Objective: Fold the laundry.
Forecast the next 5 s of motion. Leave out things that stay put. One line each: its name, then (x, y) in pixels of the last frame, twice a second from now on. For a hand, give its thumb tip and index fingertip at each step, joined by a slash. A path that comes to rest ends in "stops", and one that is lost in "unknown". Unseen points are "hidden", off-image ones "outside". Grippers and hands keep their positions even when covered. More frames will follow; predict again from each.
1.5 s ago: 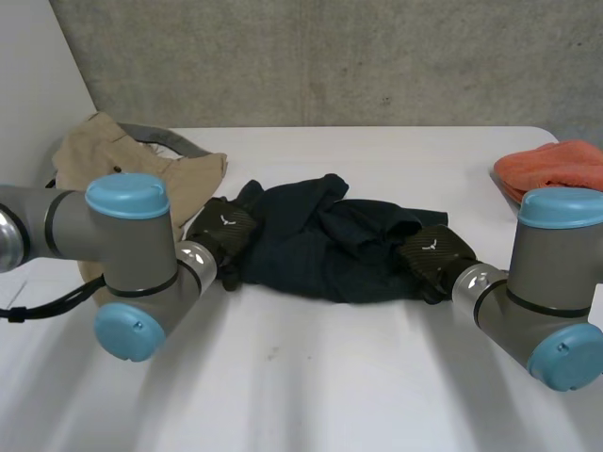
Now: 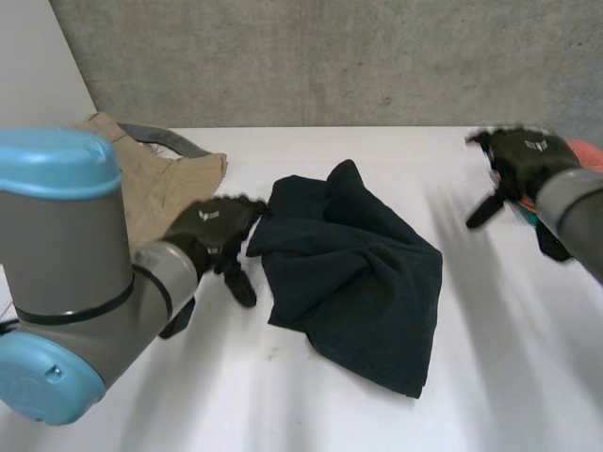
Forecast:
dark navy shorts: (353, 275) (345, 272) (340, 255) (322, 231) (325, 266) (344, 281) (344, 268) (345, 250) (334, 209) (313, 122) (323, 164)
left robot hand: (250, 302)/(269, 211) (281, 329)/(310, 255) (276, 274)/(301, 223) (238, 211)/(260, 163) (233, 260)/(253, 186) (233, 388)/(264, 294) (254, 341)/(275, 284) (243, 268)/(261, 226) (203, 174)/(216, 141) (158, 117)/(167, 79) (170, 182)/(182, 146)
right robot hand: (470, 225)/(467, 140) (427, 341)/(426, 253) (420, 316)/(425, 259) (421, 226)/(399, 179) (404, 261)/(363, 177) (475, 347)/(452, 256) (461, 314)/(443, 260) (456, 267)/(435, 229) (446, 203)/(422, 162) (424, 126)/(401, 79) (431, 198)/(409, 155)

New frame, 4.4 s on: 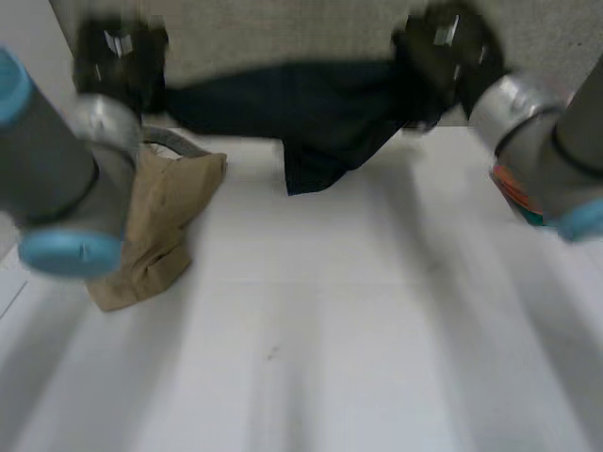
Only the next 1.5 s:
dark navy shorts: (311, 113) (321, 156) (331, 198) (337, 224)
left robot hand: (155, 104)/(164, 66) (168, 169)/(179, 133) (180, 235)/(194, 200) (187, 274)/(203, 240)
right robot hand: (423, 111)/(399, 64) (430, 184)/(408, 140) (437, 256)/(416, 216) (441, 299)/(421, 262)

